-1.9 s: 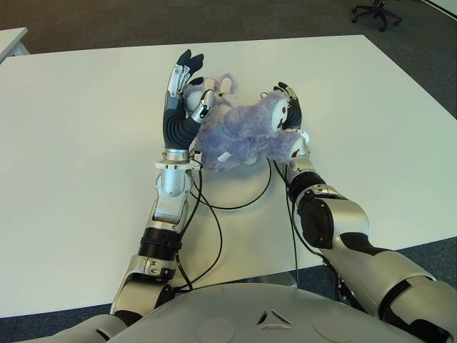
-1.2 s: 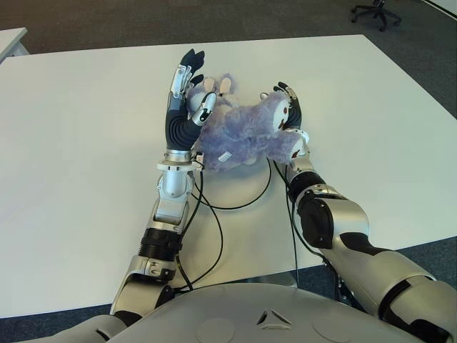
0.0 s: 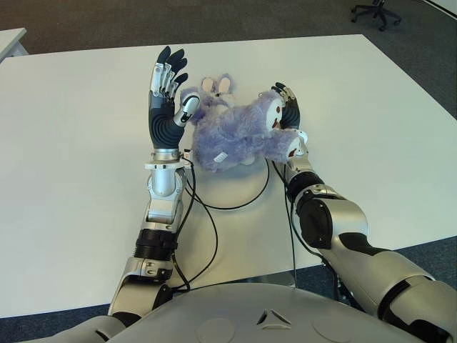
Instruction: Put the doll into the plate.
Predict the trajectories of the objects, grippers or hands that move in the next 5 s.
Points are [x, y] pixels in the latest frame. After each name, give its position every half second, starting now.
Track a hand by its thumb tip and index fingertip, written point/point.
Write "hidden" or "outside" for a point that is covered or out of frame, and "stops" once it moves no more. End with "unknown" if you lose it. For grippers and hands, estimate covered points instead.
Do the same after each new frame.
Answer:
left robot hand: [195, 95]/[168, 48] [180, 89]/[151, 42] [161, 92]/[141, 41] [137, 93]/[126, 41] [134, 96]/[117, 41] [137, 93]/[113, 42] [141, 81]/[116, 37] [147, 72]/[124, 37] [150, 69]/[128, 38] [151, 71]/[130, 43] [149, 75]/[129, 51]

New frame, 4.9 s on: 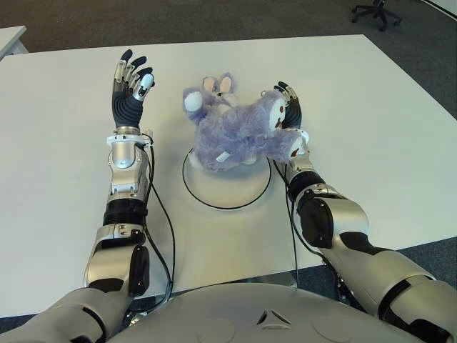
left robot hand: [150, 75]/[129, 51] [146, 74]/[126, 54] [148, 78]/[130, 61] [151, 81]/[133, 69] [152, 83]/[134, 72] [154, 86]/[136, 77] [156, 88]/[138, 81] [155, 88]/[137, 81] [154, 87]/[137, 81] [154, 88]/[139, 82] [155, 88]/[141, 83]

